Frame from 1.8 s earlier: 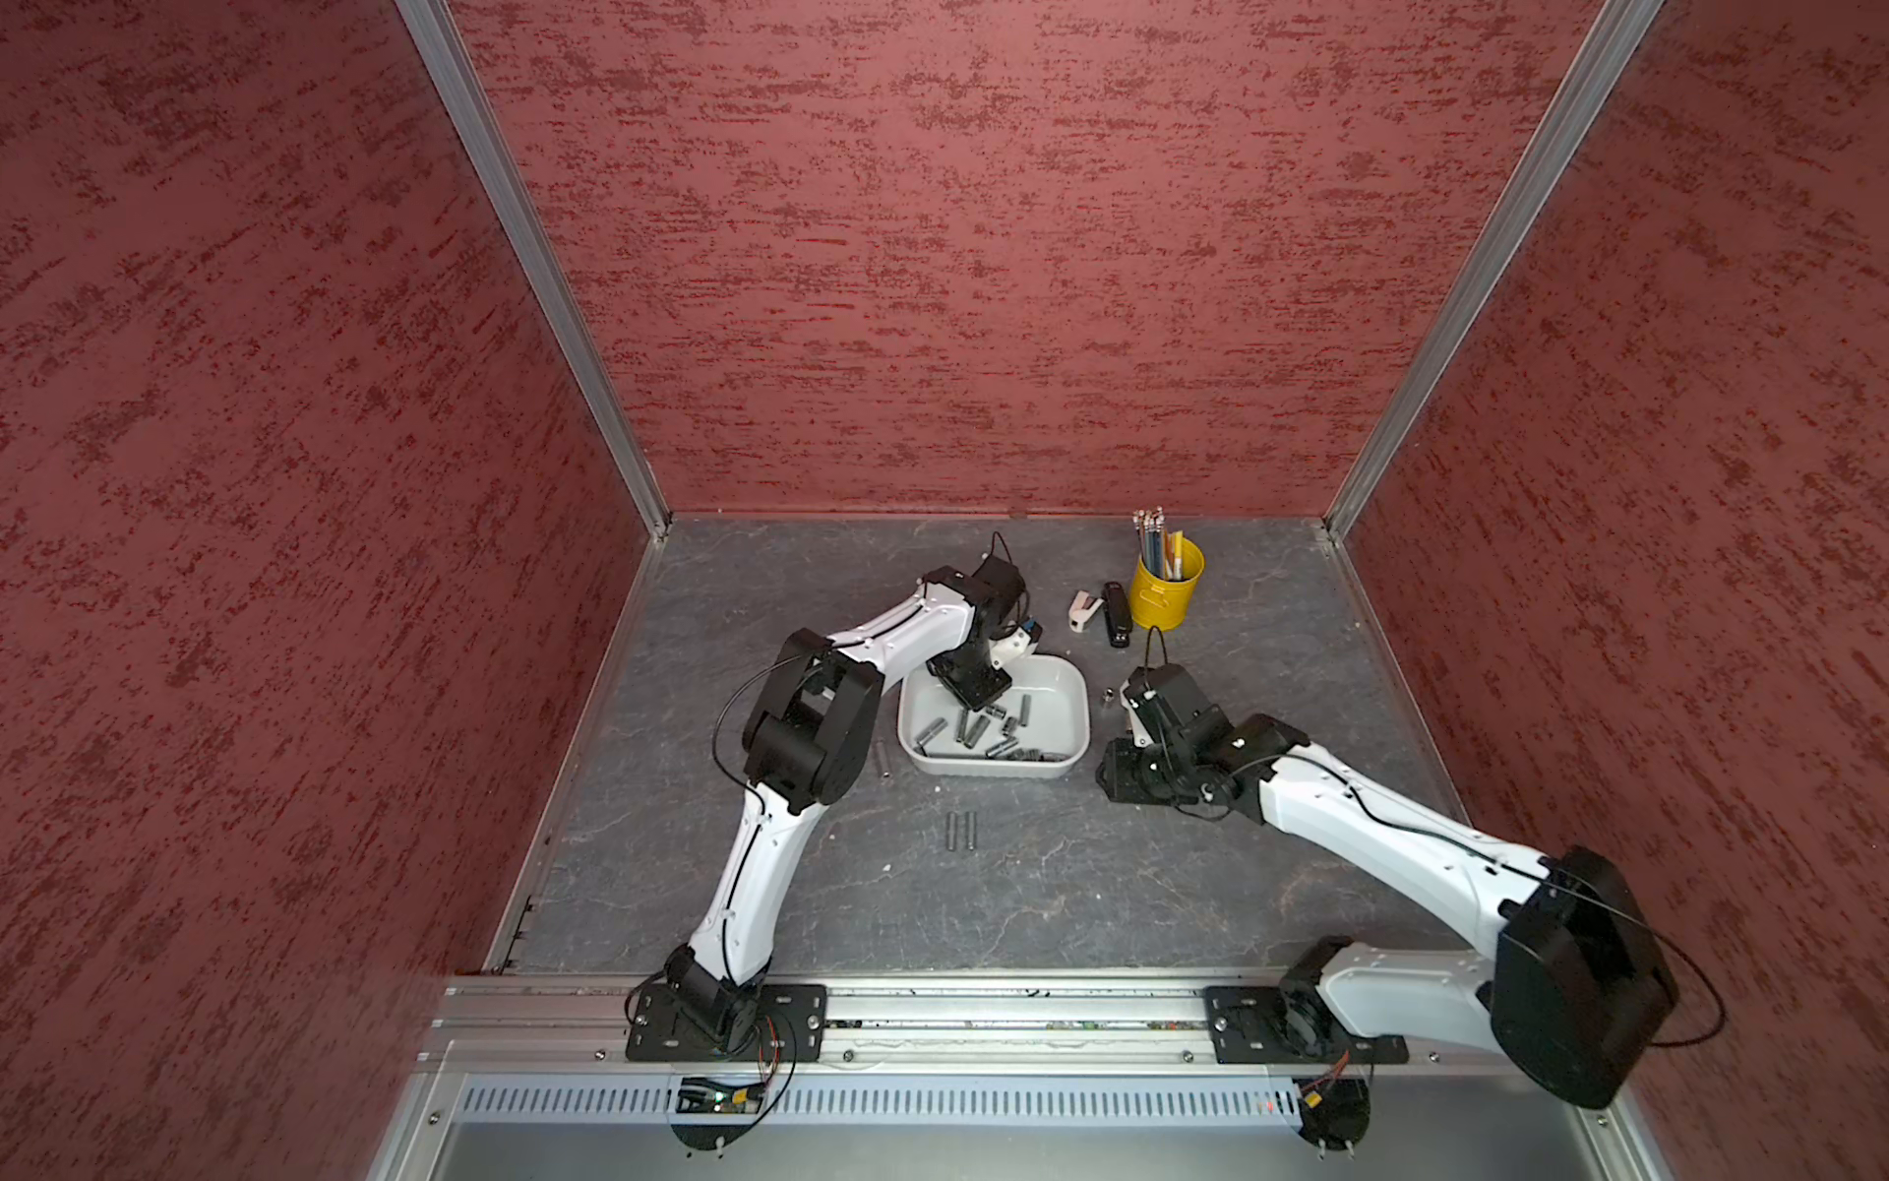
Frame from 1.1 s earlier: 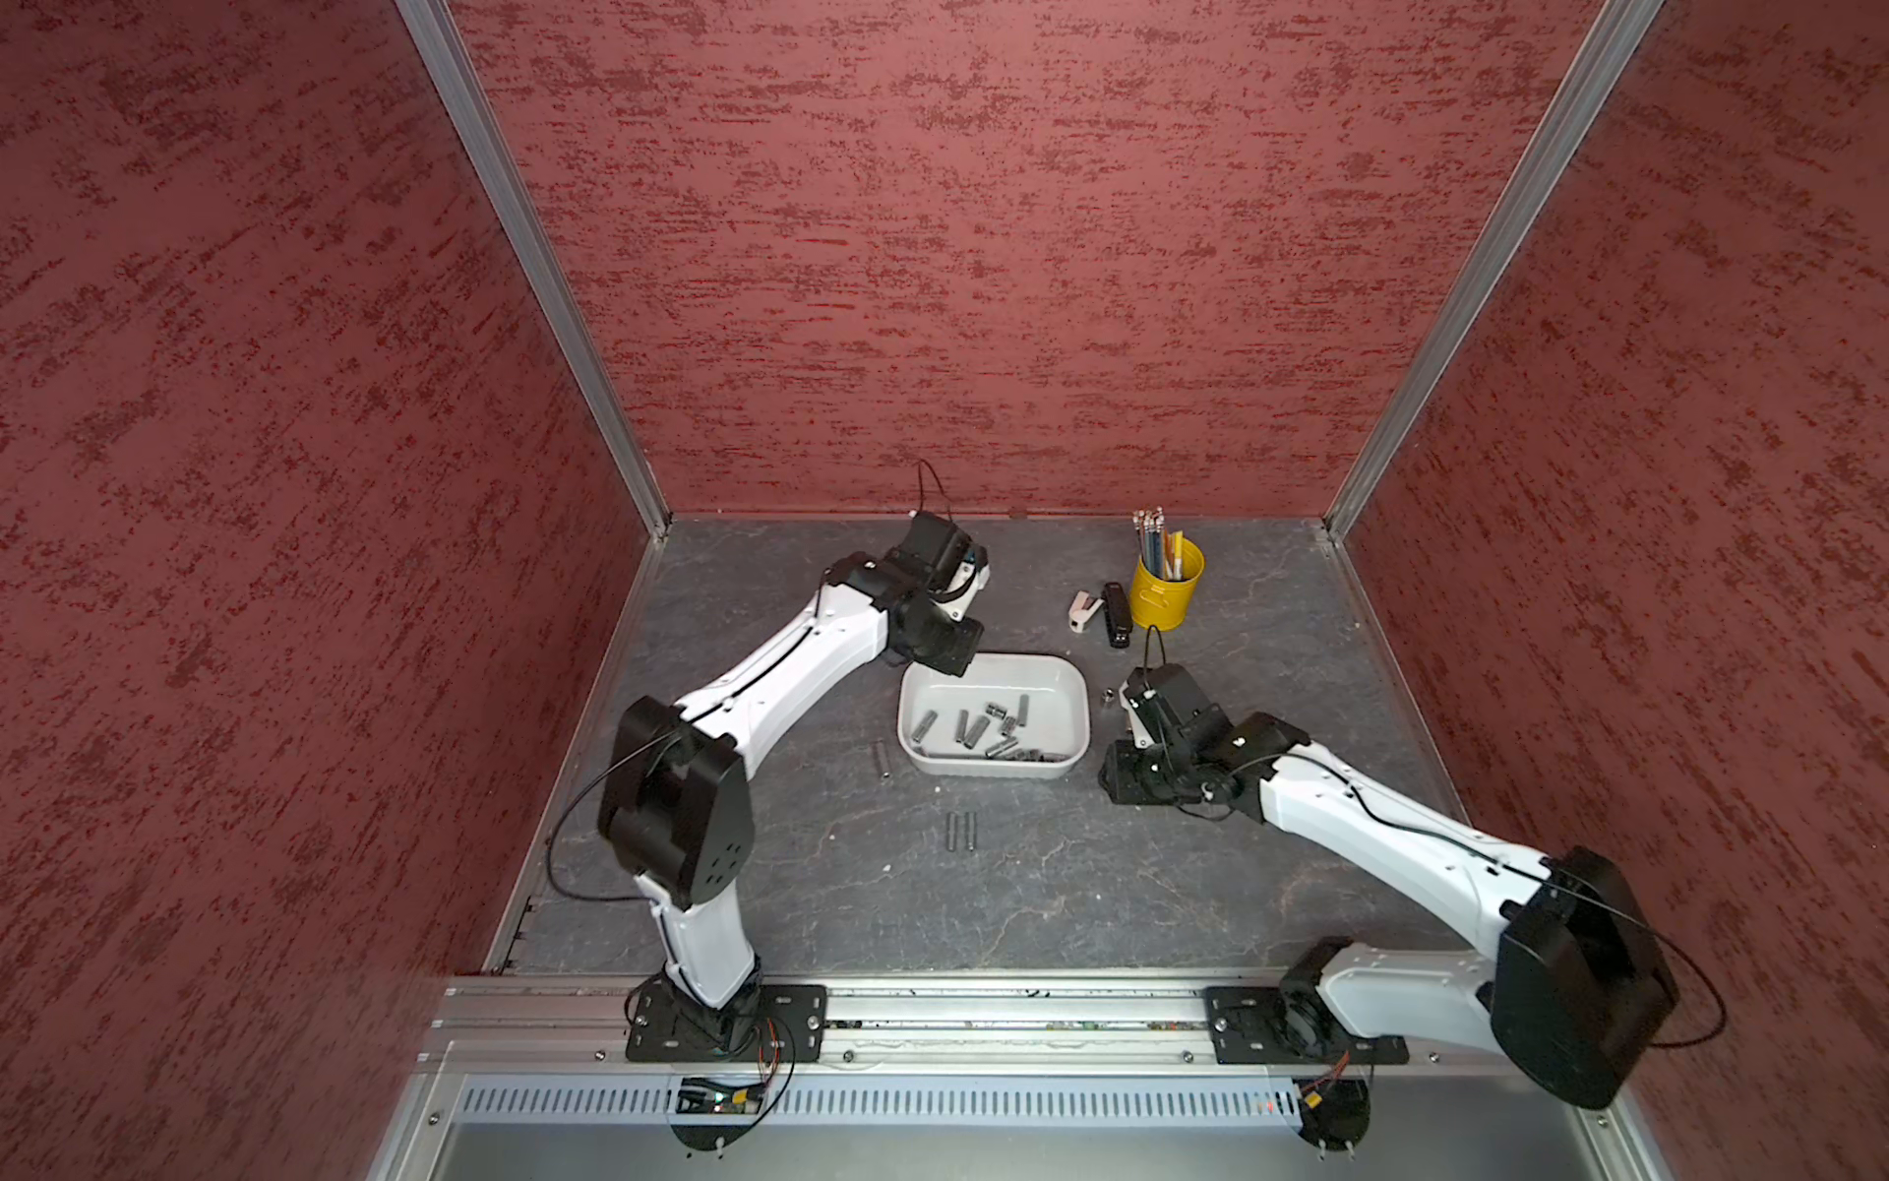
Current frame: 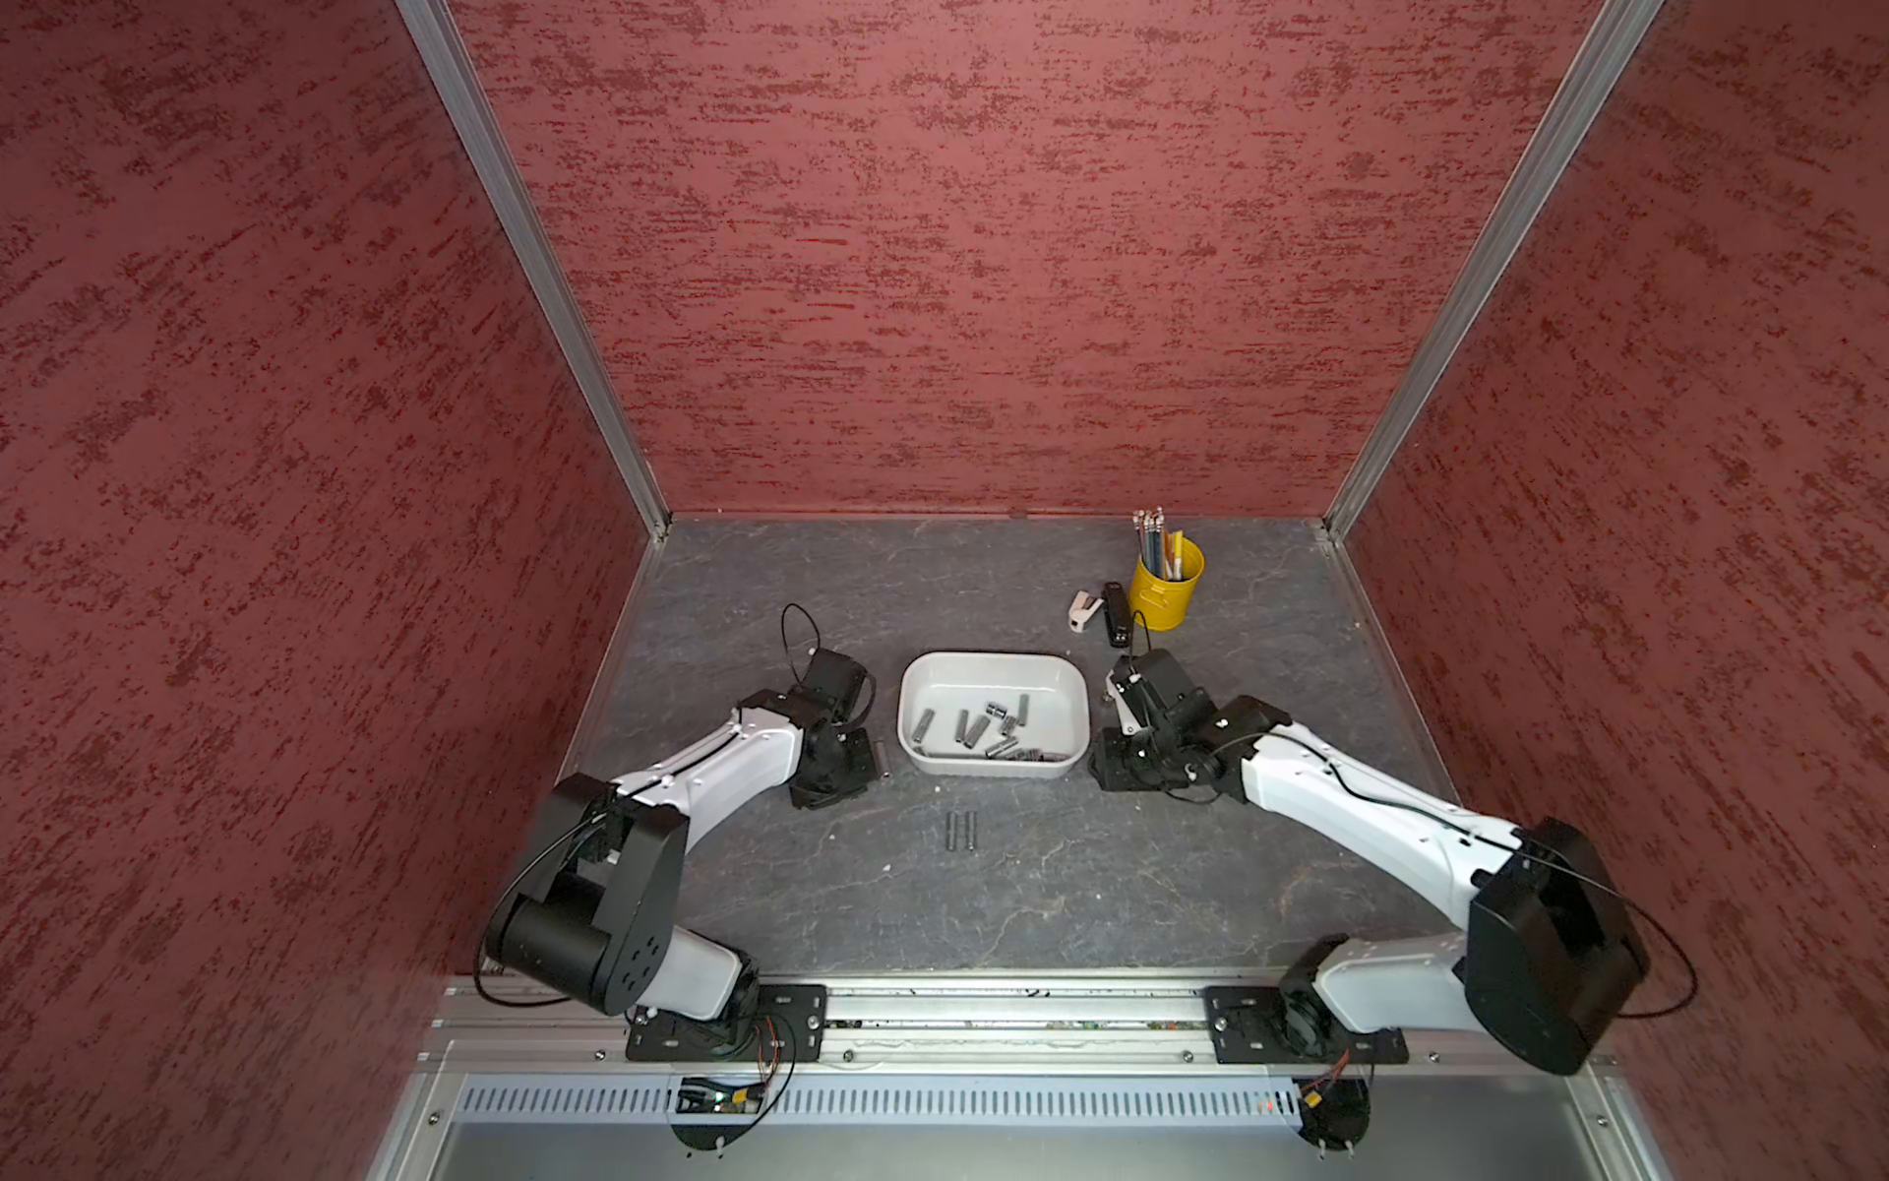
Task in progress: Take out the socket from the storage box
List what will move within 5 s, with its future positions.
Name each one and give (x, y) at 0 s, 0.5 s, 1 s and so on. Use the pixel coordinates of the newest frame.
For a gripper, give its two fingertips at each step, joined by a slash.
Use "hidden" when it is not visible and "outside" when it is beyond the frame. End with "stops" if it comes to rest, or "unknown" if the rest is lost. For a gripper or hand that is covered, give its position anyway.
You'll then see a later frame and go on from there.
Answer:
robot's left gripper: (850, 789)/(859, 786) (851, 790)/(868, 783) (846, 788)/(878, 777) (824, 757)/(861, 745) (809, 756)/(850, 745) stops
robot's right gripper: (1090, 768)/(1115, 767) (1088, 766)/(1113, 767) (1086, 767)/(1112, 768) (1053, 709)/(1079, 710) (1009, 701)/(1030, 702) (1012, 704)/(1032, 705) (1016, 710)/(1028, 710) (1017, 709)/(1025, 709) (1010, 680)/(1017, 681) (1004, 759)/(1011, 760) (979, 837)/(987, 837)

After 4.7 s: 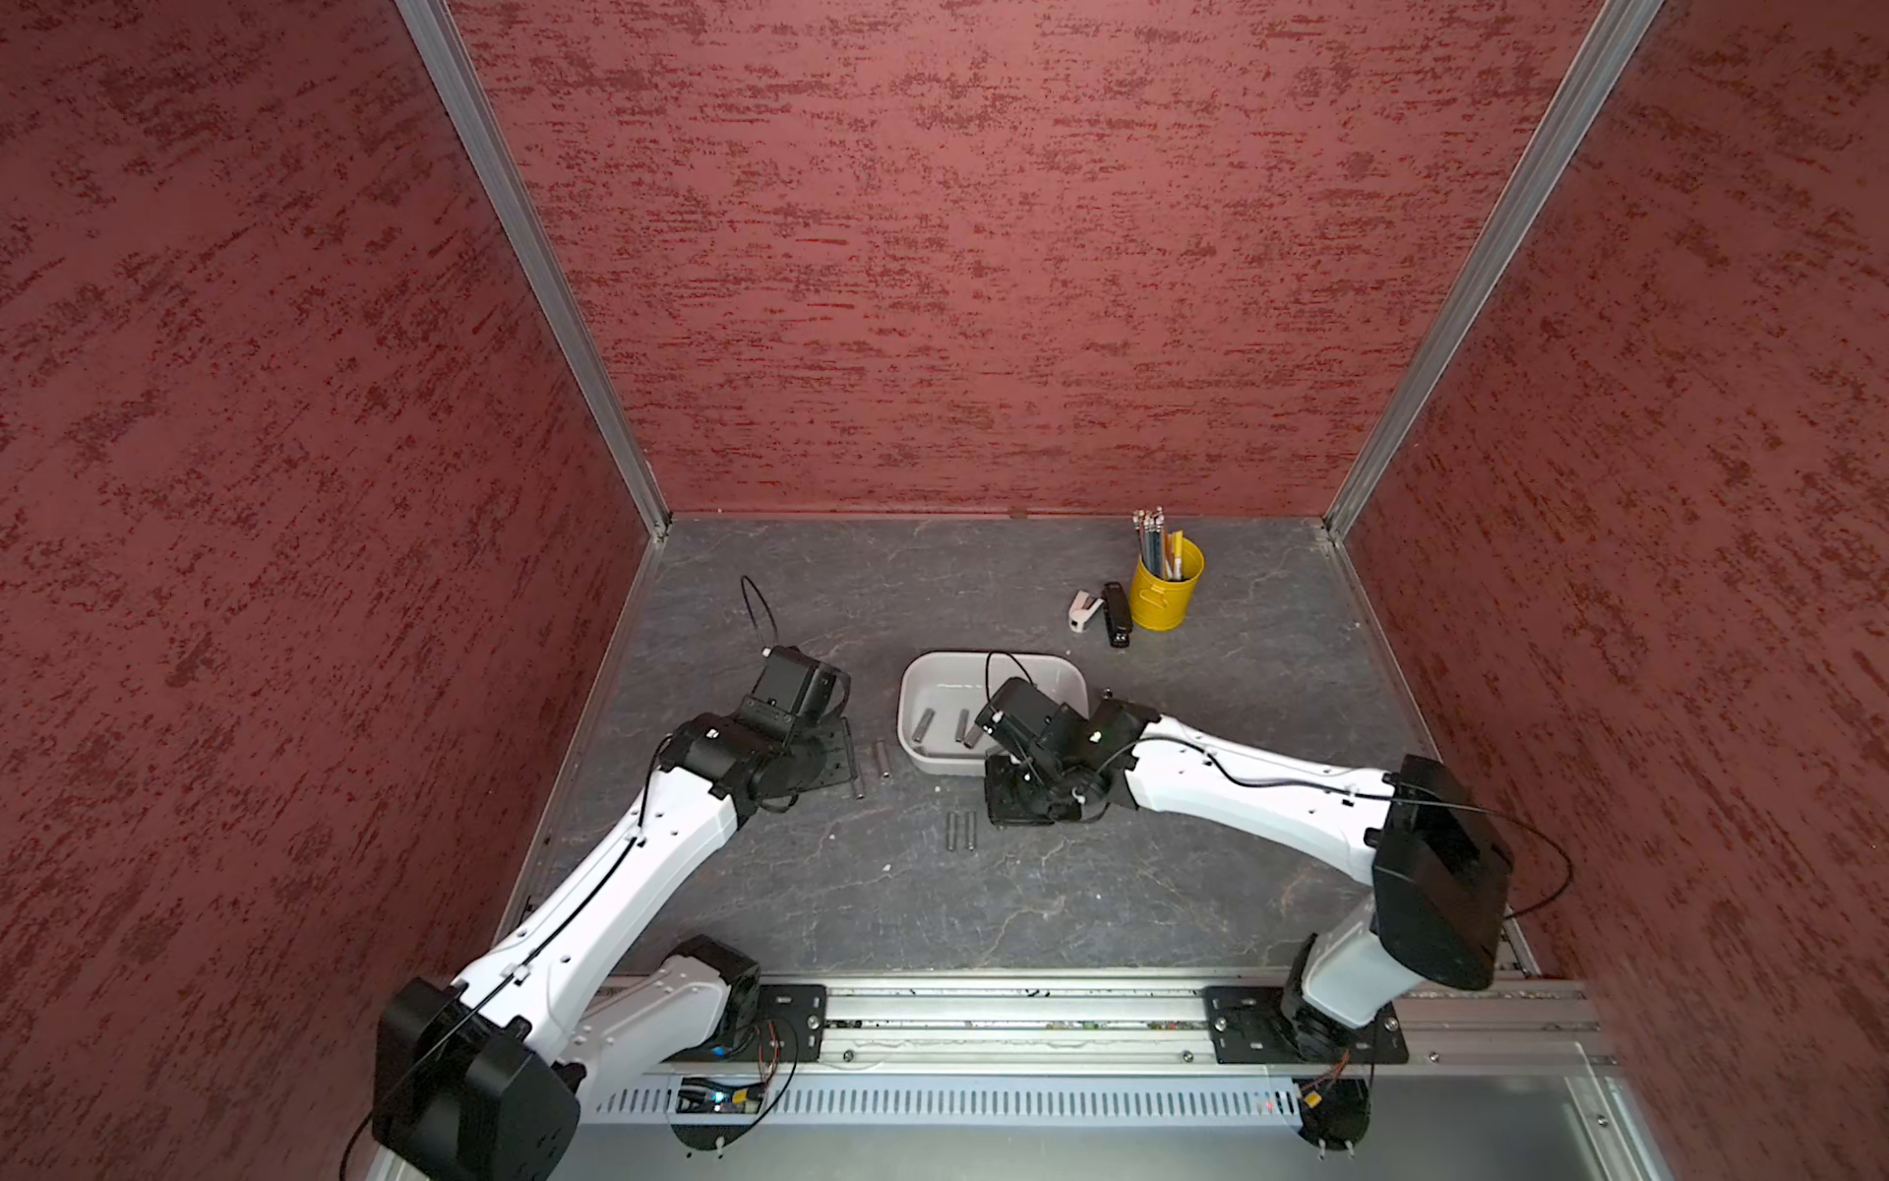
robot's left gripper: (805, 761)/(849, 752) (805, 761)/(849, 752) (805, 761)/(849, 752) (805, 762)/(849, 753) (806, 762)/(850, 753) (877, 713)/(918, 711) (976, 686)/(1014, 687) (982, 712)/(1016, 704) (985, 715)/(1016, 705) (995, 707)/(1014, 702) (1002, 701)/(1011, 700)
robot's right gripper: (994, 810)/(1001, 810) (981, 838)/(989, 838) (985, 842)/(995, 842) (980, 840)/(996, 840) (979, 835)/(1000, 835) (1032, 769)/(1054, 771) (1128, 763)/(1150, 770) (1122, 770)/(1144, 776) stops

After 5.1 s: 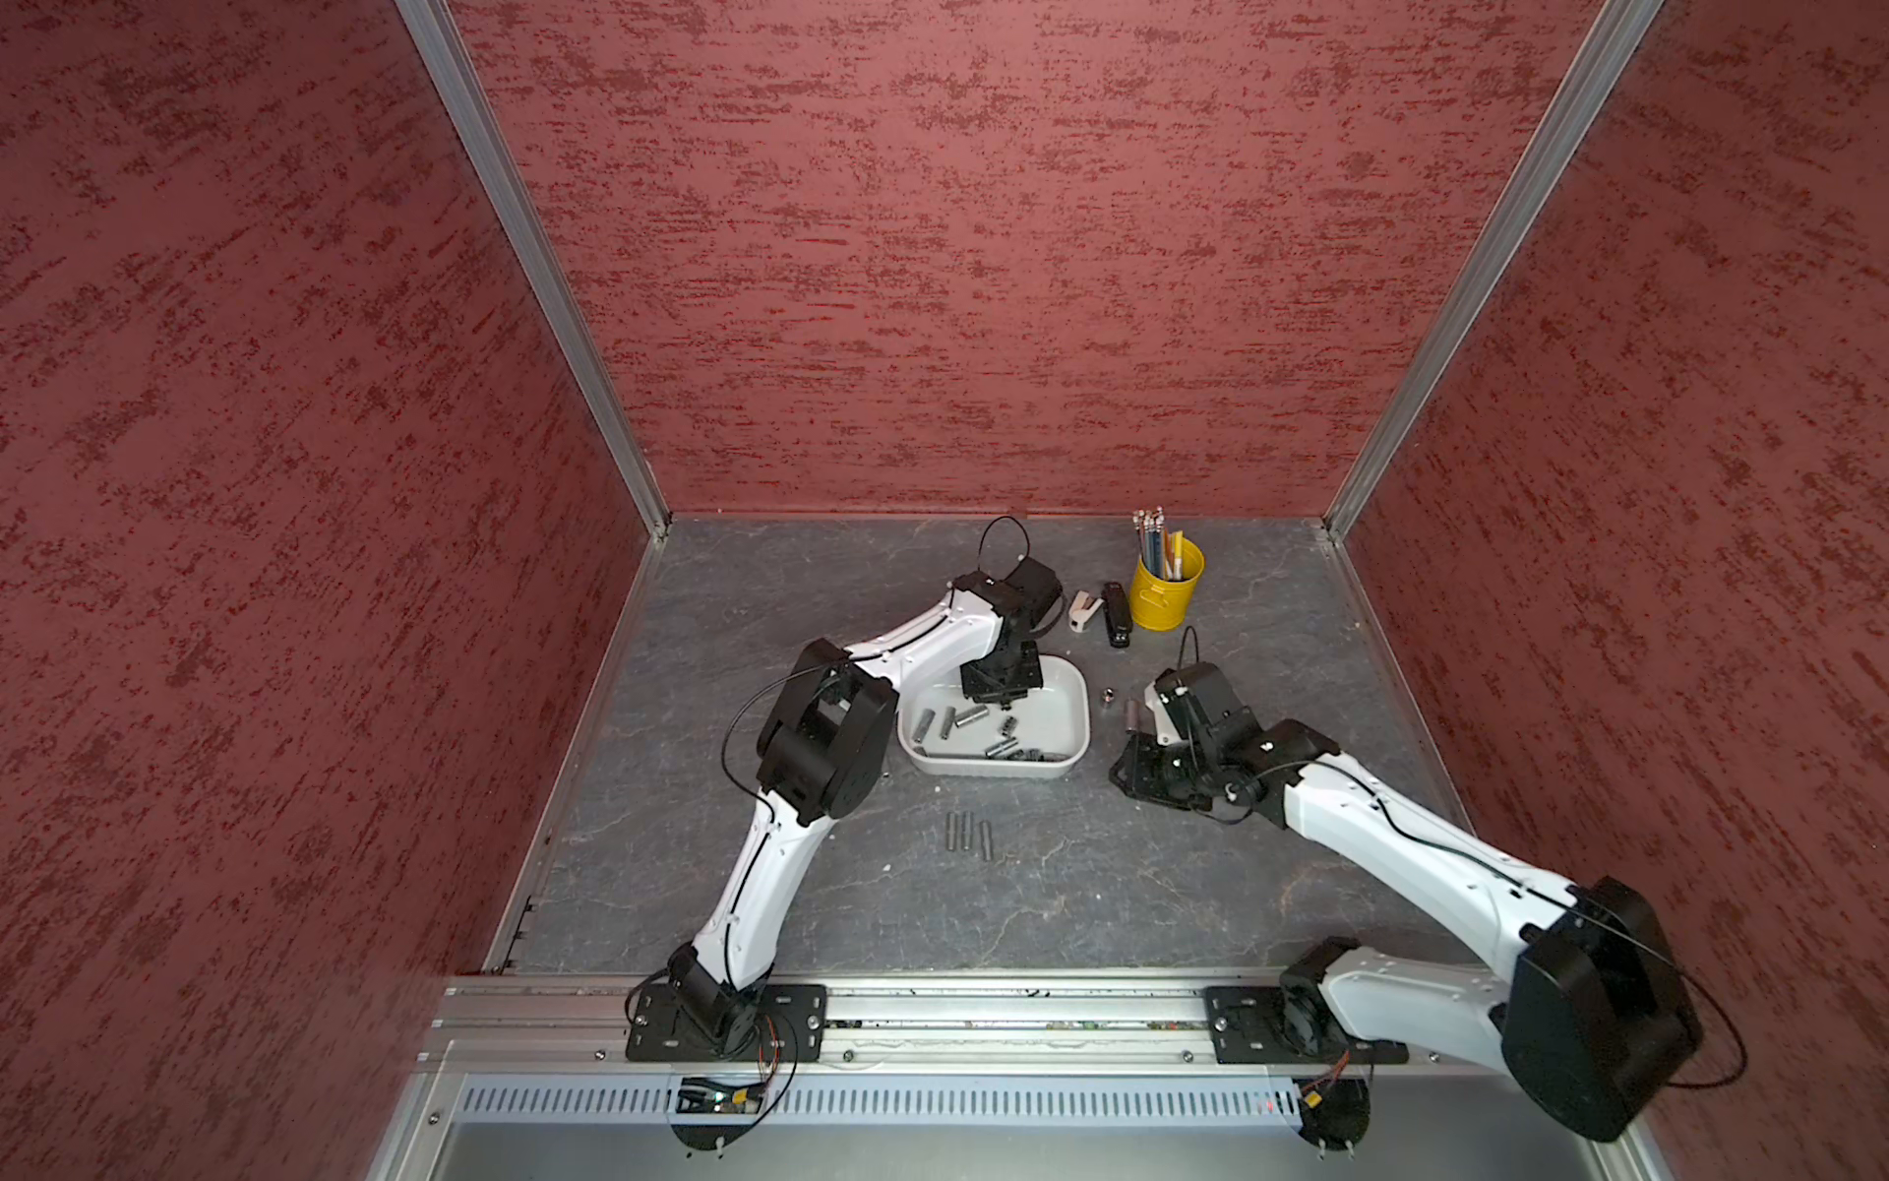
short metal socket: (1003, 703) (941, 713) (891, 754) (842, 794) stops
robot's left gripper: (1001, 696)/(1010, 695) (858, 719)/(869, 716) (831, 799)/(842, 795) (830, 799)/(845, 794) (823, 797)/(848, 788) (817, 757)/(845, 747) stops
robot's right gripper: (1110, 777)/(1131, 782) (1105, 778)/(1126, 784) (1104, 780)/(1124, 785) (1103, 780)/(1124, 786) (1100, 777)/(1123, 783) (1029, 701)/(1050, 696) (953, 713)/(962, 693) stops

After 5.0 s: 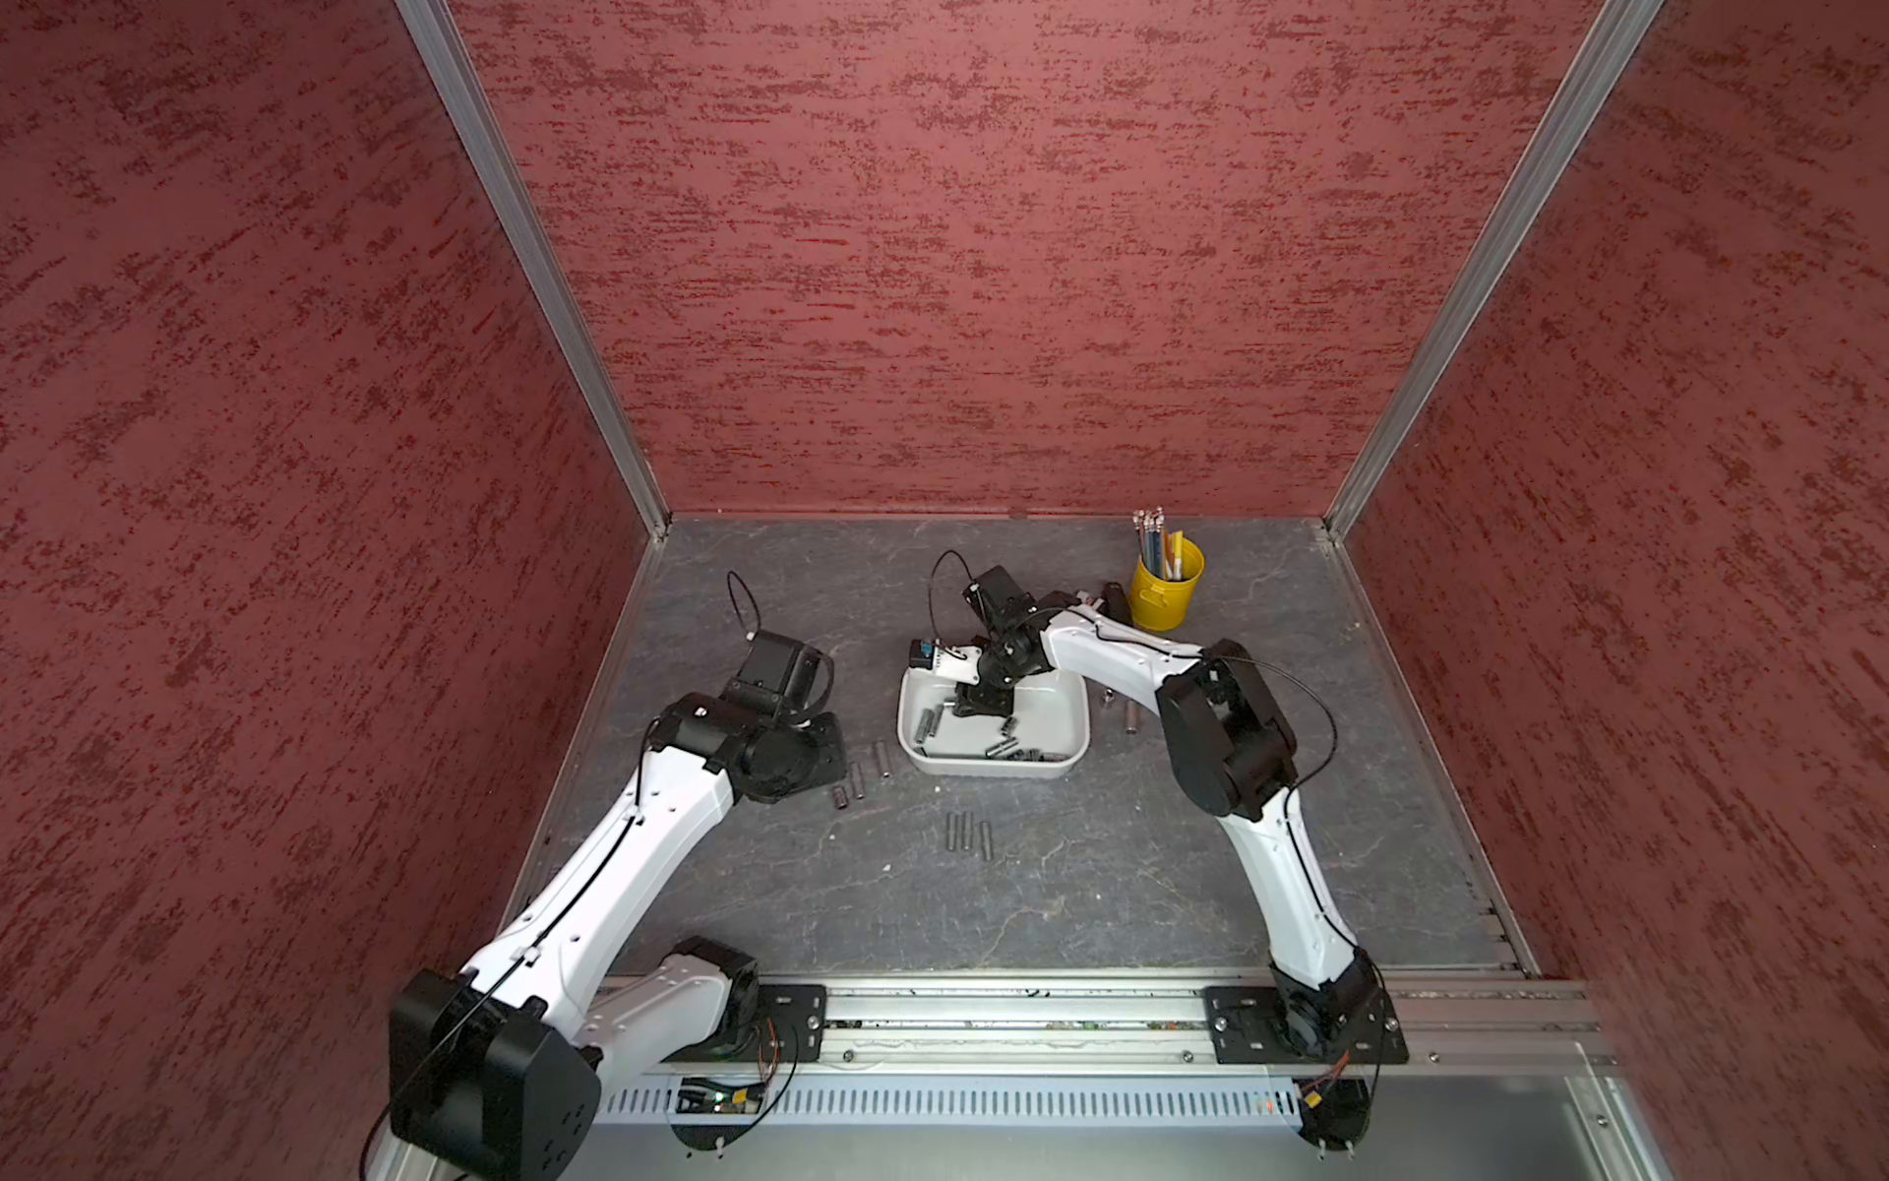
silver metal socket: (962, 700) (962, 700) hidden hidden hidden hidden hidden (1163, 723) stops
robot's left gripper: (812, 769)/(841, 760) (812, 769)/(842, 761) (813, 769)/(842, 760) (814, 769)/(843, 760) (815, 768)/(843, 759) (815, 768)/(843, 759) (814, 768)/(843, 759) (816, 768)/(845, 759) (915, 701)/(945, 699) (935, 709)/(955, 707) (936, 711)/(954, 709)
robot's right gripper: (959, 713)/(961, 694) (960, 706)/(962, 698) (985, 645)/(994, 640) (1153, 709)/(1164, 710) (1162, 731)/(1173, 733) (1156, 726)/(1166, 728) (1153, 725)/(1168, 729) (1152, 719)/(1175, 724) (1163, 692)/(1189, 699) (1157, 696)/(1182, 702) (1151, 701)/(1175, 707)

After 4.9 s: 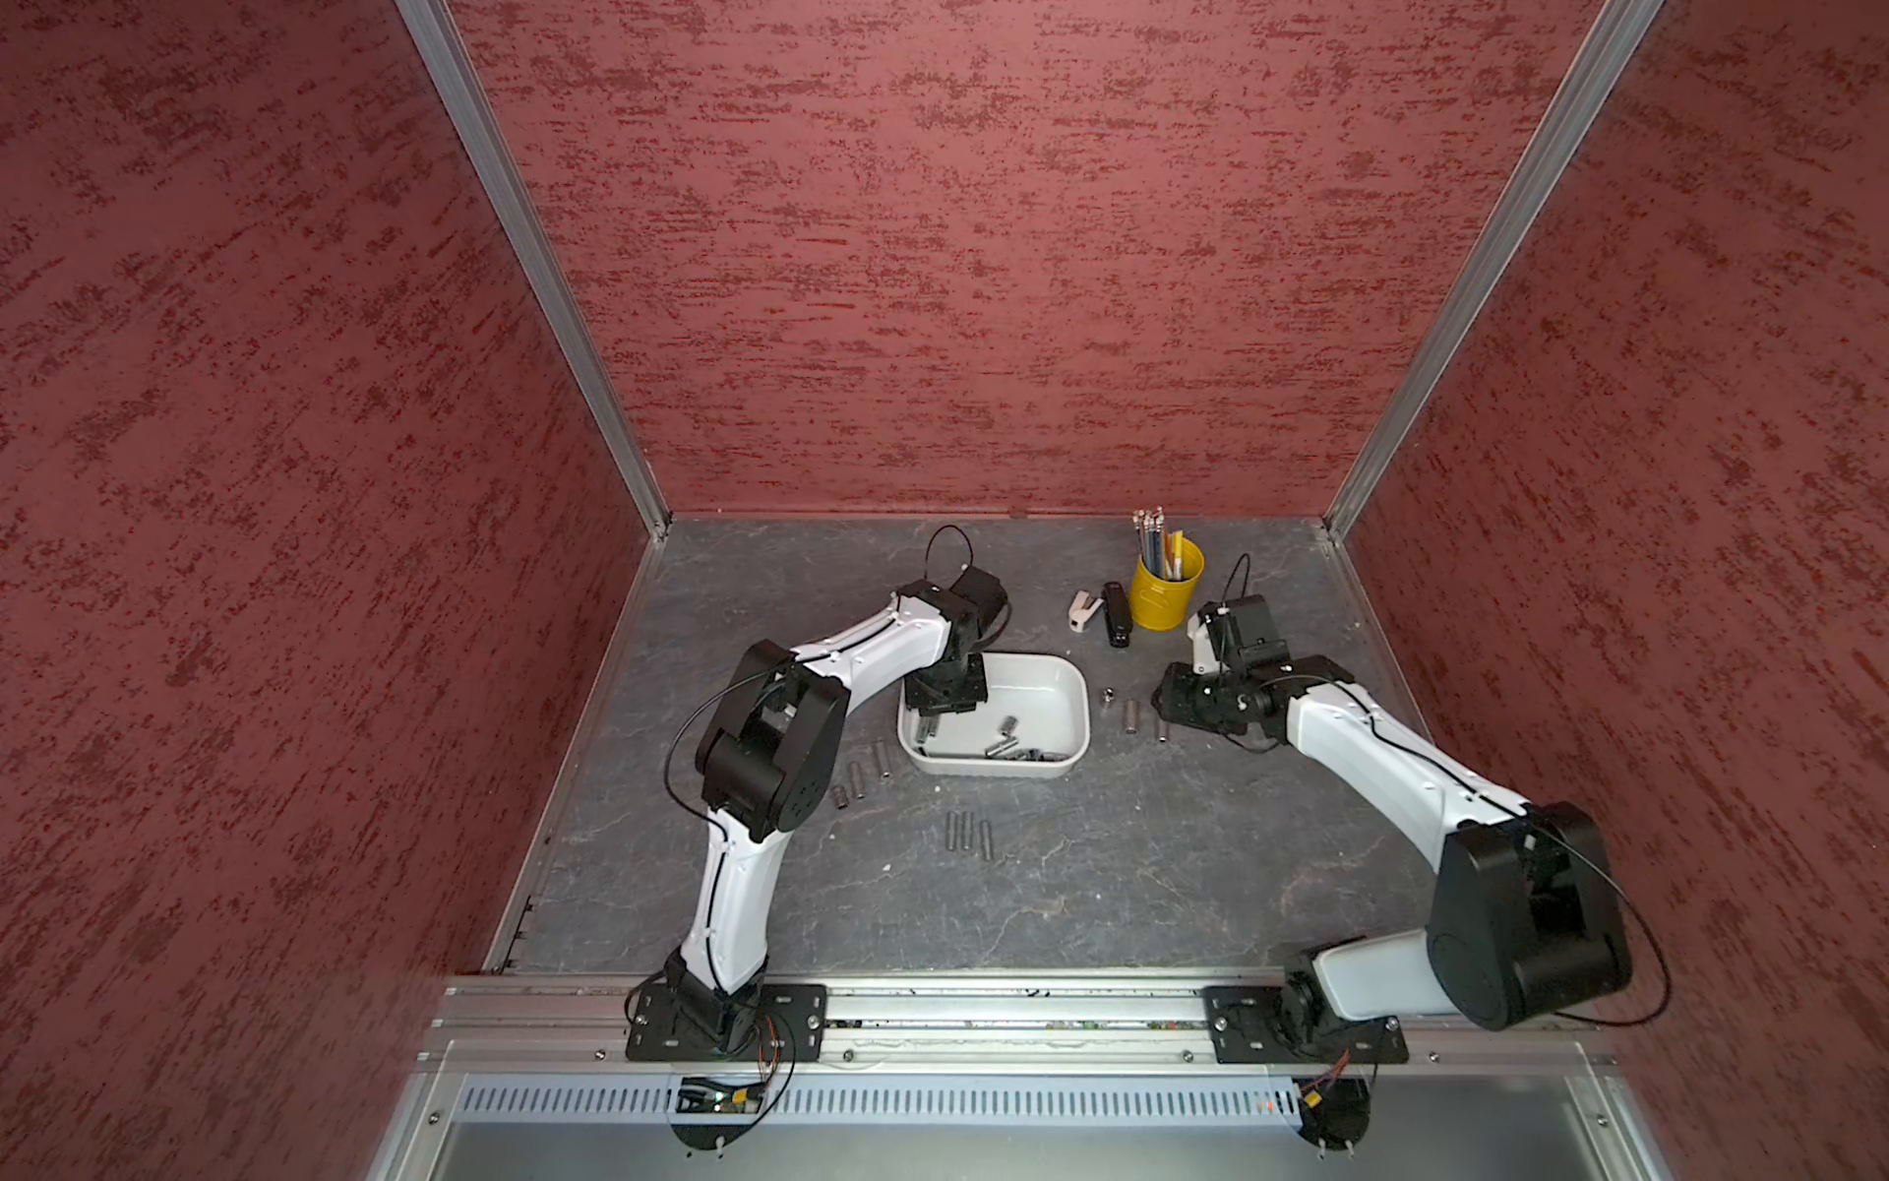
silver metal socket: (933, 720) (933, 720) (948, 720) (950, 704) (945, 727) (936, 779) (927, 830) stops
robot's left gripper: (937, 711)/(956, 708) (936, 711)/(953, 708) (944, 709)/(950, 708) (949, 683)/(955, 682) (910, 697)/(917, 695) (901, 799)/(908, 799) (927, 815)/(934, 815) (929, 812)/(944, 812) (925, 808)/(947, 808) (852, 760)/(877, 755) (796, 753)/(823, 745)
robot's right gripper: (1151, 700)/(1176, 707) (1150, 702)/(1174, 708) (1149, 703)/(1173, 709) (1149, 703)/(1173, 709) (1147, 703)/(1171, 709) (1146, 704)/(1170, 710) (1146, 704)/(1170, 710) (1146, 704)/(1170, 710) (1144, 706)/(1168, 712) (1103, 696)/(1127, 698) (952, 697)/(978, 693)

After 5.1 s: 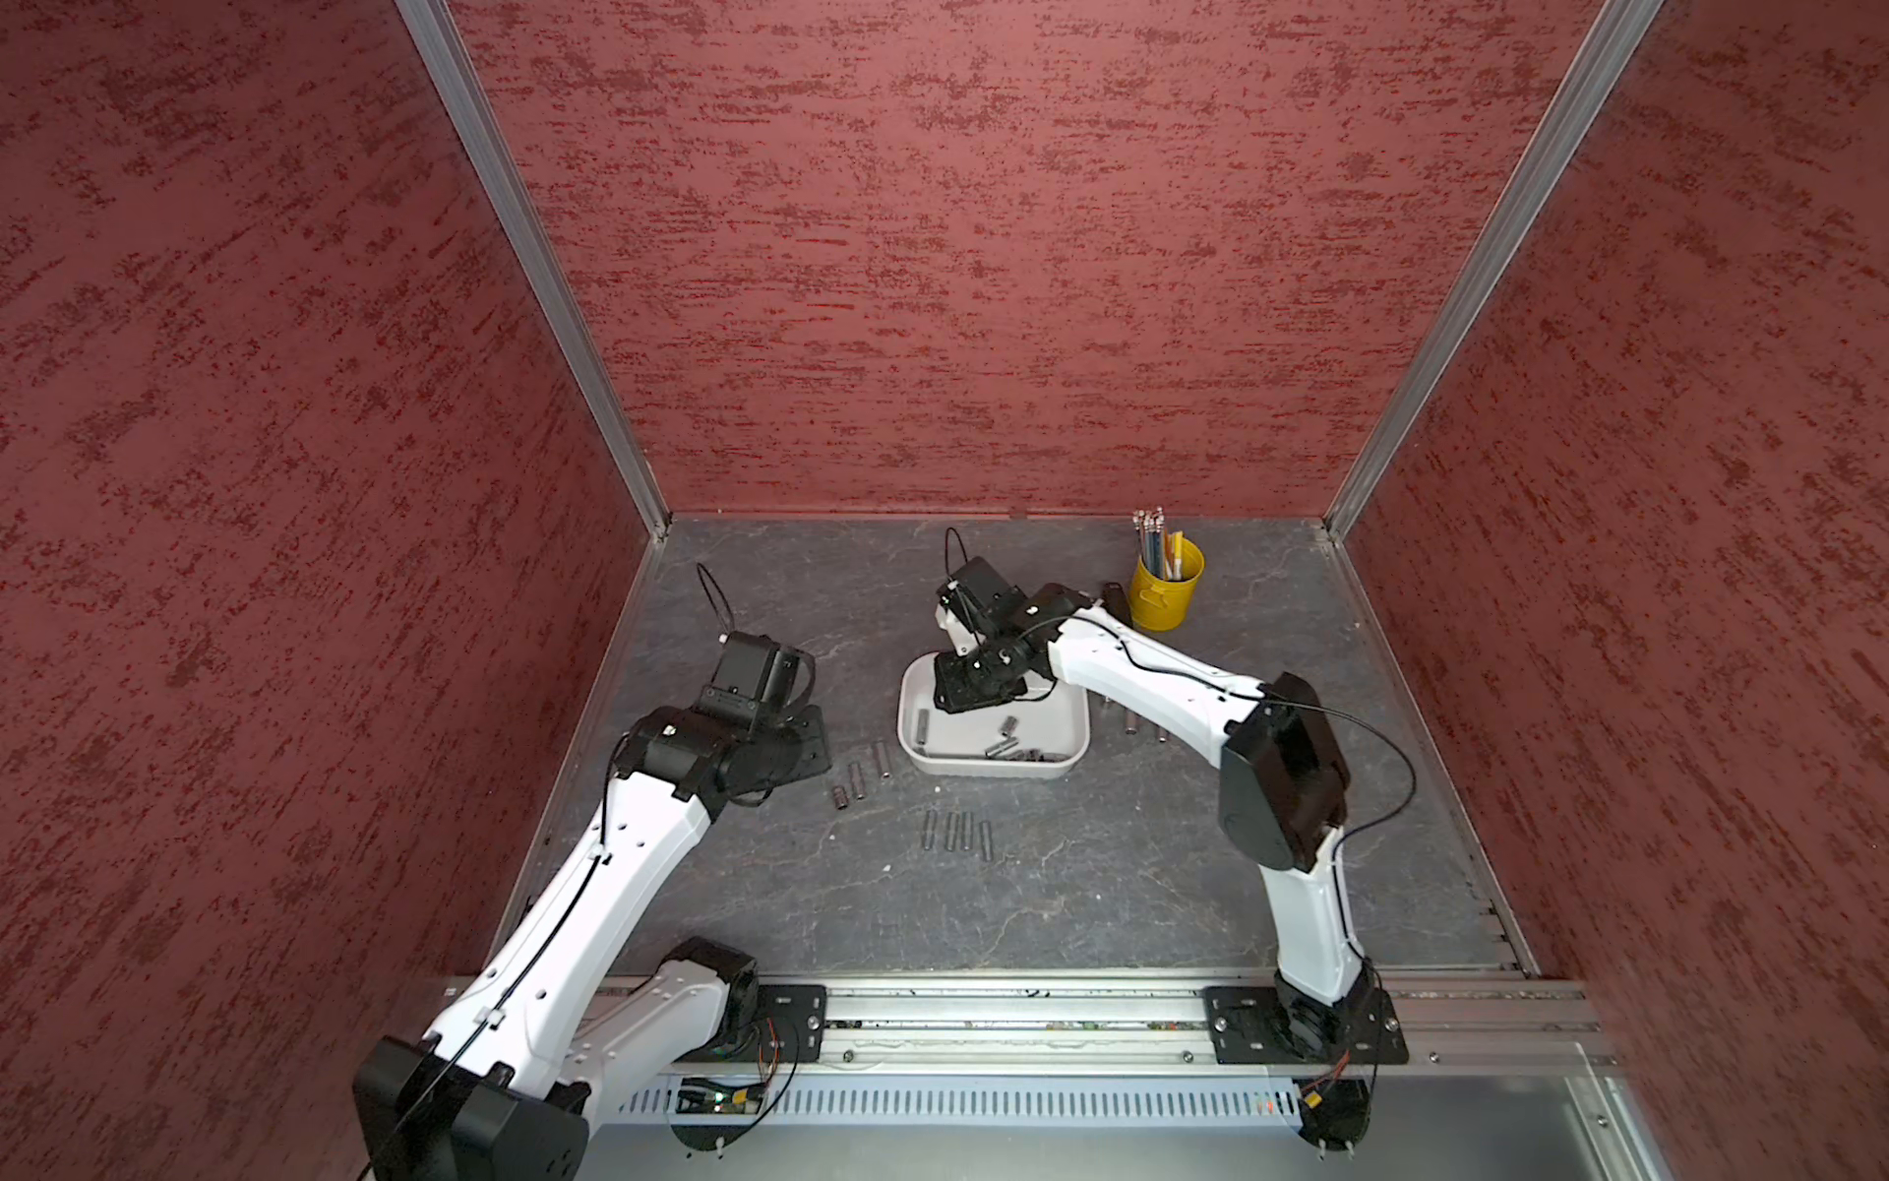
silver metal socket: (921, 726) (921, 726) hidden hidden hidden (980, 712) hidden hidden hidden hidden (1190, 741)
robot's right gripper: (940, 700)/(966, 696) (915, 725)/(941, 721) (915, 729)/(936, 725) (919, 727)/(928, 725) (930, 706)/(939, 704) (969, 702)/(978, 702) (1054, 772)/(1063, 773) (1176, 742)/(1185, 745) (1184, 746)/(1194, 749) (1179, 746)/(1198, 751) (1184, 732)/(1206, 738)

